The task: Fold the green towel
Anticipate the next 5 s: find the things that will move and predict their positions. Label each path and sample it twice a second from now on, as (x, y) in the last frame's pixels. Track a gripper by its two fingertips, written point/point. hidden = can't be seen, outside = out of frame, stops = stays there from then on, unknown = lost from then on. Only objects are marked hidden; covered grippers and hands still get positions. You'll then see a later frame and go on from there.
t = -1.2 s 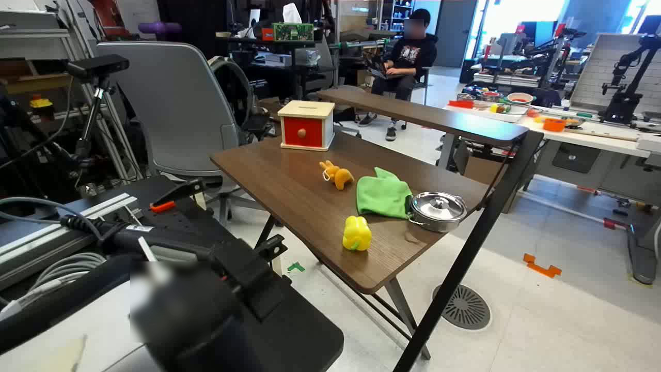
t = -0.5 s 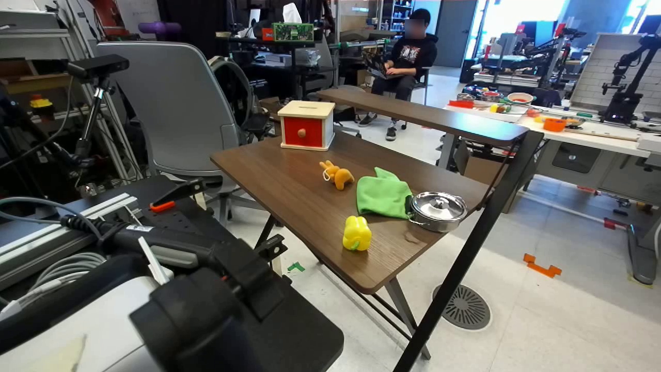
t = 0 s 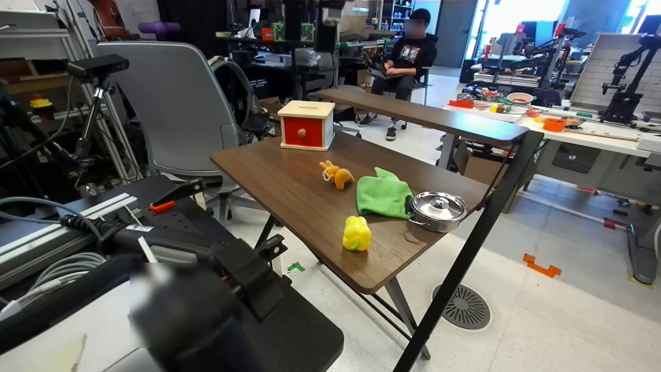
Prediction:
gripper: (325, 52)/(295, 43) (383, 106)/(342, 95) (437, 141)/(384, 137) (458, 158)/(406, 157) (454, 166)/(406, 165) (449, 163)/(403, 161) (444, 168)/(398, 167) (436, 180)/(391, 179) (434, 185)/(390, 184) (427, 182)/(385, 183) (416, 196)/(385, 196)

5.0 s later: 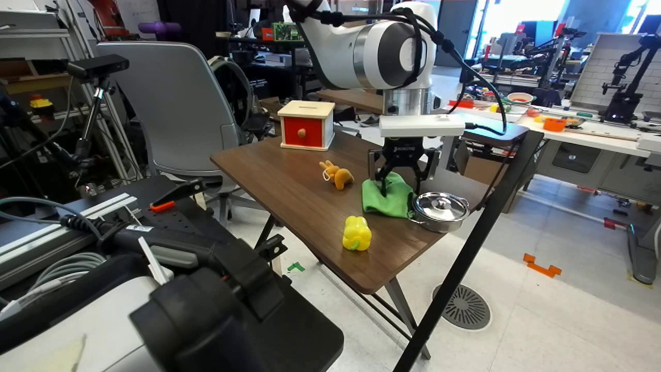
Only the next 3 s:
green towel: (387, 196) (394, 195) (398, 191) (412, 184) (420, 185) (411, 190) (408, 188)
gripper: (416, 196)/(385, 196) (409, 194)/(400, 195) (405, 191)/(401, 192) (429, 173)/(425, 174) (434, 175)/(427, 179) (437, 177)/(409, 190) (453, 149)/(415, 169)

